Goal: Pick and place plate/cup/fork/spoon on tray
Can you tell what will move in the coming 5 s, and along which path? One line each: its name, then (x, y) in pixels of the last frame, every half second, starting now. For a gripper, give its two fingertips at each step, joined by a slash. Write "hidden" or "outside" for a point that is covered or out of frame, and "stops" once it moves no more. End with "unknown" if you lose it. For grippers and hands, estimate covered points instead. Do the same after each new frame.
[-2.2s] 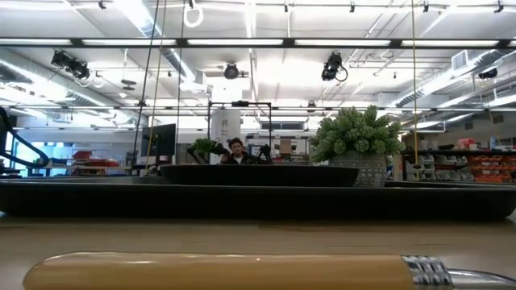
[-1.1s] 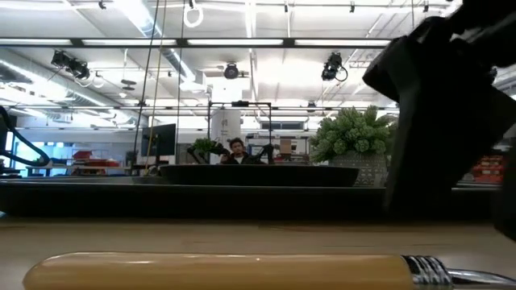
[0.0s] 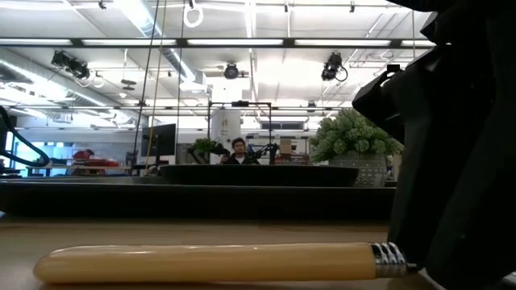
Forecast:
spoon with wooden handle: (331, 260) (339, 274) (426, 196) (454, 144) (371, 116) (311, 91) (307, 88) (299, 83) (256, 77) (212, 72) (87, 97)
robot's left gripper: outside outside outside outside outside (221, 63)/(231, 59) (282, 78)/(317, 65) (287, 95)/(302, 93) (284, 98)/(289, 96) (190, 80)/(194, 80) (94, 113)/(102, 114)
robot's right gripper: (441, 283)/(404, 265) (476, 287)/(447, 276) (485, 68)/(467, 71) (462, 122)/(450, 122) (396, 124)/(386, 124) (340, 98)/(332, 97) (341, 97)/(333, 96) (343, 93)/(336, 93) (361, 82)/(347, 86) outside/(339, 19) outside/(452, 43)

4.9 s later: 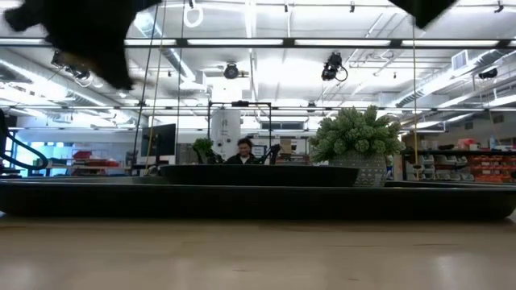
spoon with wooden handle: (113, 73) (98, 133) (114, 158) (124, 168) (138, 175) (156, 181) (164, 184) stops
black round plate: (260, 176) (260, 176) (260, 176) (263, 176) (266, 176) (266, 176) (266, 176) (266, 176) (266, 176) (266, 176) (271, 177)
robot's left gripper: (120, 91)/(127, 91) (87, 146)/(97, 147) (108, 168)/(118, 169) (124, 181)/(136, 180) (117, 186)/(138, 187) (104, 149)/(124, 153) (112, 174)/(126, 179) (107, 175)/(119, 182) (109, 180)/(124, 185) (102, 171)/(116, 177) (108, 190)/(123, 197)
robot's right gripper: outside/(421, 30) outside outside outside outside outside outside outside outside outside outside

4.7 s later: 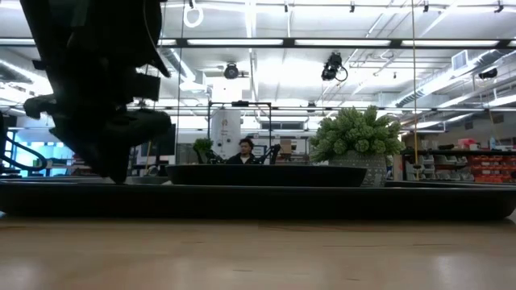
black round plate: (266, 176) (275, 177) stops
robot's left gripper: (106, 176)/(121, 182) (122, 190)/(137, 195) (121, 192)/(136, 197) (111, 192)/(123, 197) (144, 177)/(155, 182) (119, 159)/(136, 175) (142, 110)/(161, 115) (56, 131)/(79, 141) (22, 160)/(48, 175) (10, 175)/(14, 178) outside

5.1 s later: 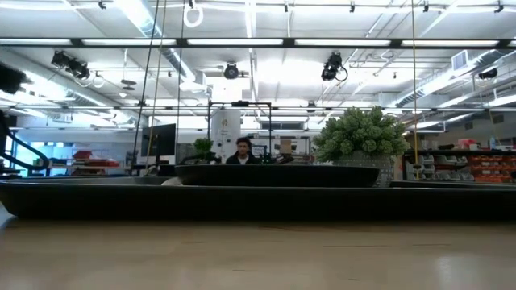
robot's right gripper: outside outside outside outside outside/(395, 6) outside/(398, 12) (418, 39)/(402, 52) (434, 54)/(417, 67) (461, 42)/(440, 61) (472, 26)/(450, 52) outside

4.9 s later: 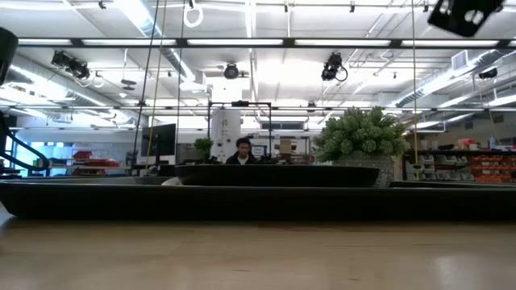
fork with orange and white handle: hidden (10, 206) (39, 259) (42, 259) (42, 259) (42, 259) (47, 258) (60, 257) hidden hidden (158, 59)
robot's left gripper: outside outside outside outside outside outside outside outside outside (95, 17)/(94, 14) (126, 26)/(126, 25)
robot's right gripper: outside/(458, 15) outside outside outside outside outside outside outside outside outside outside

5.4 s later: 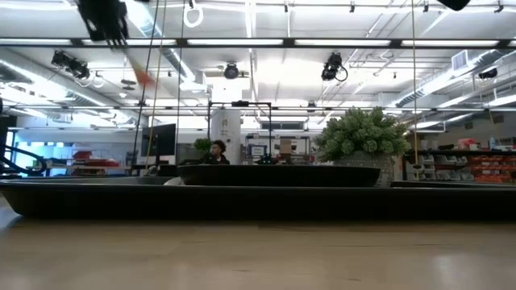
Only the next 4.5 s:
fork with orange and white handle: (131, 61) (132, 119) (147, 156) (152, 164) (130, 173) (141, 177) (144, 178) (135, 176) hidden hidden
robot's left gripper: (118, 37)/(118, 36) (142, 94)/(141, 93) (157, 131)/(156, 130) (172, 145)/(172, 144) (148, 166)/(147, 165) (160, 168)/(159, 167) (159, 167)/(159, 167) (159, 167)/(158, 167) (132, 184)/(131, 184) (152, 188)/(149, 188)
robot's right gripper: outside outside outside outside/(426, 10) (424, 12)/(404, 30) (440, 6)/(416, 30) (497, 4)/(458, 32) (503, 2)/(461, 31) (509, 13)/(466, 39) (505, 16)/(464, 42)

